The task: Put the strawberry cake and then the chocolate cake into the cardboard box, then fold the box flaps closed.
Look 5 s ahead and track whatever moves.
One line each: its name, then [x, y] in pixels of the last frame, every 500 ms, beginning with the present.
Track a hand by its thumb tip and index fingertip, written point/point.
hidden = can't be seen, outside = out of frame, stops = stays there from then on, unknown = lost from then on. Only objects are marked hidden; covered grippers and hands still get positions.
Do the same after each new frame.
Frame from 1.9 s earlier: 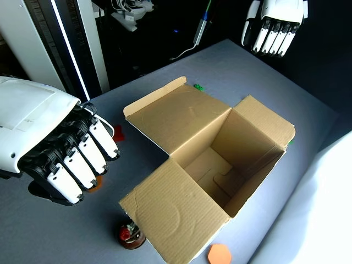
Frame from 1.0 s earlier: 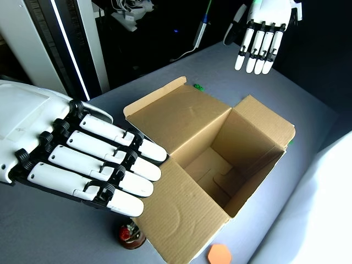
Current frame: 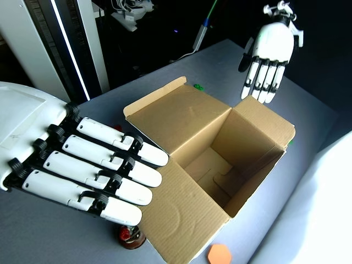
strawberry cake: hidden hidden hidden hidden hidden hidden hidden hidden [291, 88] [299, 87] [287, 88]
left robot hand: [109, 134]/[166, 160] [113, 129]/[171, 149] [113, 129]/[170, 150] [113, 129]/[170, 150] [114, 127]/[171, 149] [114, 127]/[173, 147] [112, 131]/[171, 155] [113, 130]/[172, 153] [112, 131]/[171, 155] [114, 128]/[172, 150] [114, 127]/[172, 149]
right robot hand: [241, 70]/[243, 98] [234, 89]/[232, 112] [236, 99]/[237, 120] [238, 109]/[241, 129] [241, 112]/[242, 128] [244, 115]/[244, 128] [246, 112]/[245, 124] [262, 102]/[266, 116] [277, 90]/[280, 102] [288, 86]/[290, 100] [277, 86]/[270, 105]

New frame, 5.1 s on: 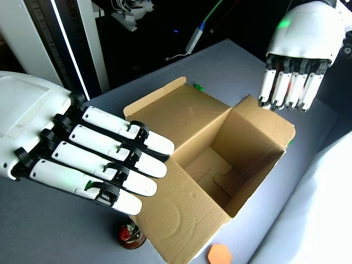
strawberry cake: [284, 88] hidden hidden [229, 169] [227, 175] stops
chocolate cake: [132, 235] [132, 235] [132, 235] [132, 235] [132, 235] [132, 235] [132, 234] [133, 233] [127, 222] [113, 245] [120, 261]
left robot hand: [114, 127]/[172, 149] [106, 151]/[161, 183] [96, 196]/[135, 251] [108, 202]/[146, 263] [116, 206]/[150, 263] [119, 209]/[150, 263] [118, 211]/[149, 258] [117, 214]/[148, 251] [119, 212]/[139, 240] [103, 233]/[123, 263] [122, 223]/[153, 242]
right robot hand: [273, 86]/[265, 106] [246, 113]/[234, 132] [234, 130]/[221, 143] [224, 131]/[214, 162] [236, 101]/[248, 151] [252, 78]/[277, 123] [242, 67]/[263, 107] [225, 58]/[240, 96] [219, 58]/[235, 96] [223, 60]/[241, 98] [224, 62]/[241, 100]

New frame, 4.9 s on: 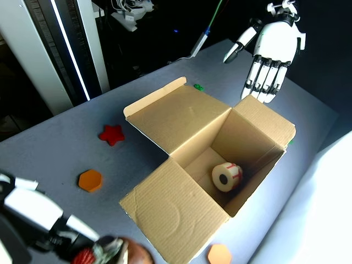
strawberry cake: [227, 177] hidden [227, 177] hidden hidden hidden [221, 166] hidden hidden hidden hidden
chocolate cake: [120, 261] hidden hidden hidden hidden hidden [203, 174] hidden hidden hidden hidden
cardboard box: [207, 165] [207, 165] [207, 165] [207, 165] [208, 165] [208, 164] [208, 164] [209, 161] [209, 157] stops
left robot hand: [103, 245]/[134, 263] [198, 135]/[227, 156] [229, 121]/[252, 137] [238, 132]/[259, 155] [205, 152]/[227, 187] [162, 173]/[184, 221] [119, 194]/[141, 256] [126, 173]/[155, 230] [145, 141]/[182, 189] [155, 124]/[196, 169] [152, 128]/[188, 179]
right robot hand: [225, 62]/[243, 99] [219, 66]/[235, 104] [221, 71]/[240, 104] [222, 72]/[241, 104] [225, 72]/[247, 104] [229, 73]/[254, 104] [233, 75]/[261, 104] [225, 81]/[248, 112] [215, 89]/[231, 122] [217, 92]/[232, 127] [239, 86]/[261, 124]

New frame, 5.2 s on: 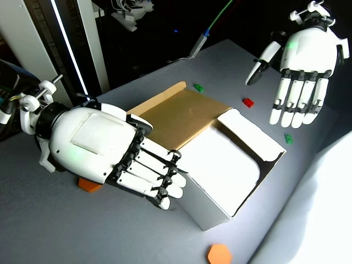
cardboard box: [209, 155] [209, 155] [209, 155] [213, 158] [219, 162] [224, 167] stops
left robot hand: [151, 130]/[185, 183] [152, 125]/[189, 178] [154, 120]/[193, 174] [149, 124]/[187, 191] [146, 129]/[183, 196] [143, 133]/[180, 201] [144, 129]/[185, 184] [141, 127]/[184, 176] [138, 132]/[170, 178] [135, 145]/[139, 171] [131, 151]/[134, 168]
right robot hand: [248, 84]/[273, 123] [224, 80]/[240, 113] [200, 76]/[208, 103] [200, 81]/[207, 113] [203, 85]/[211, 125] [207, 89]/[214, 136] [210, 101]/[217, 145] [224, 81]/[237, 122] [219, 58]/[231, 91] [209, 45]/[221, 60] [226, 41]/[234, 49]

